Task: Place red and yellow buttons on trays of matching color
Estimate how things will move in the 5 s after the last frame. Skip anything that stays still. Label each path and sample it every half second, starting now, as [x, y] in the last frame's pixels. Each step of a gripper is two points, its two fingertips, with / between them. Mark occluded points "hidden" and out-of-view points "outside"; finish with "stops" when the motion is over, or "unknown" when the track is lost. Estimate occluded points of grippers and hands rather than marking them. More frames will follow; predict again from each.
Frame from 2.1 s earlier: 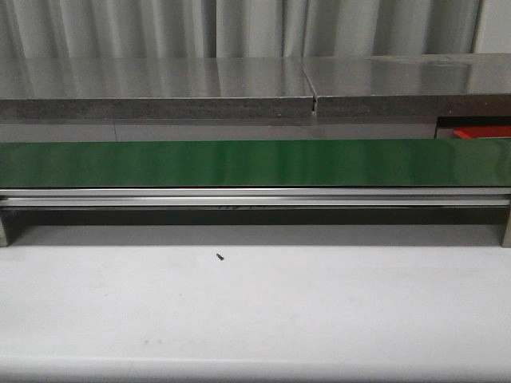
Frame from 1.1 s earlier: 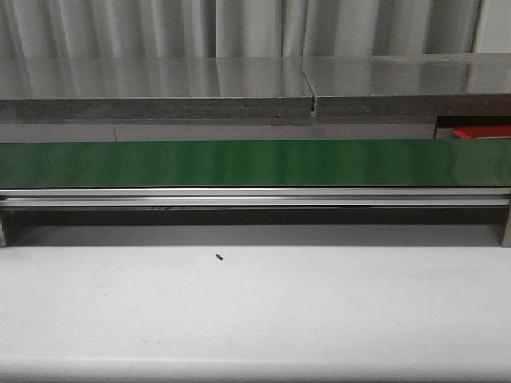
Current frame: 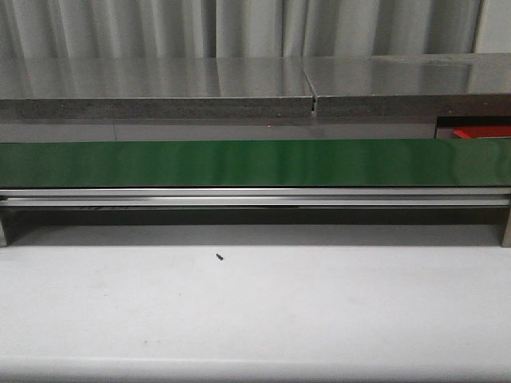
red push button: hidden hidden hidden hidden hidden hidden hidden hidden hidden [2, 145] [13, 142]

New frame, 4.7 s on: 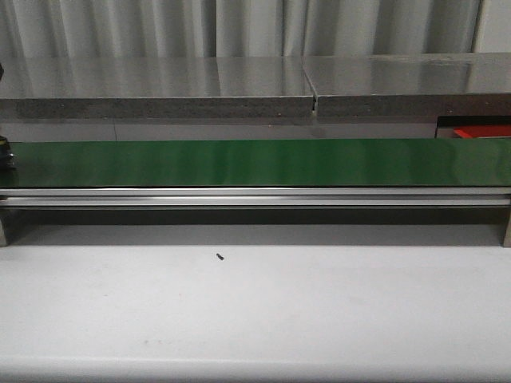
red push button: [2, 145] [22, 140] [47, 139] [75, 139] [107, 138] [138, 138] [168, 138] [196, 137] [227, 137] [258, 137] [290, 136]
yellow push button: hidden hidden hidden hidden hidden hidden hidden hidden hidden [19, 134] [47, 134]

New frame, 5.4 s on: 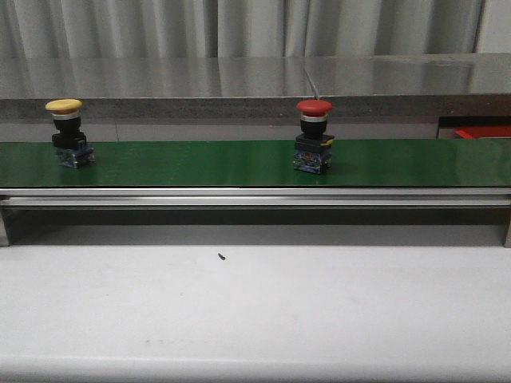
red push button: [314, 136] [344, 136] [375, 136] [407, 136] [438, 135] [455, 135] hidden hidden hidden hidden hidden
yellow push button: [69, 134] [97, 133] [125, 133] [154, 132] [183, 132] [213, 132] [241, 132] [270, 131] [298, 131] [326, 131] [356, 131]
robot's right gripper: outside outside outside [502, 79]/outside [444, 107]/[500, 108] [459, 107]/[490, 108] outside outside outside outside outside

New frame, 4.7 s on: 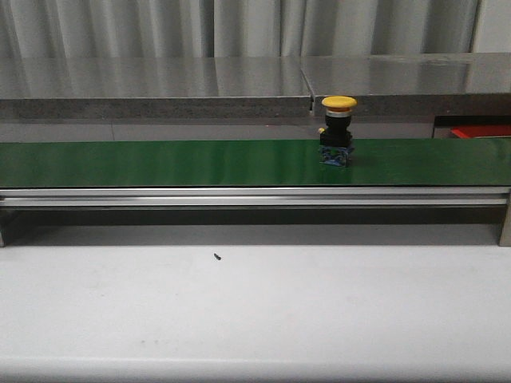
yellow push button: [337, 131] [369, 130] [402, 130] [435, 130] [477, 124] hidden hidden hidden hidden hidden hidden
robot's right gripper: outside outside [488, 89]/outside [438, 116]/[486, 112] [449, 132]/[477, 131] outside outside outside outside outside outside

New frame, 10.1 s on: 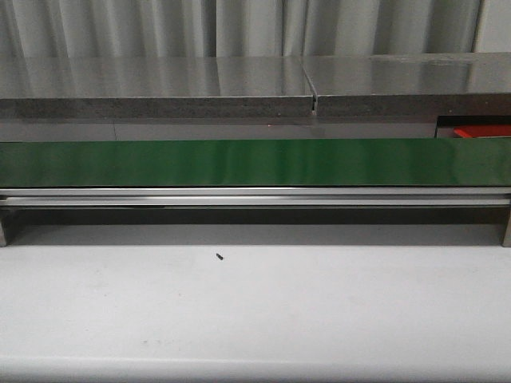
red push button: hidden hidden hidden hidden [9, 139] [27, 138] [56, 138] [85, 138] [115, 137] [144, 137] [169, 137]

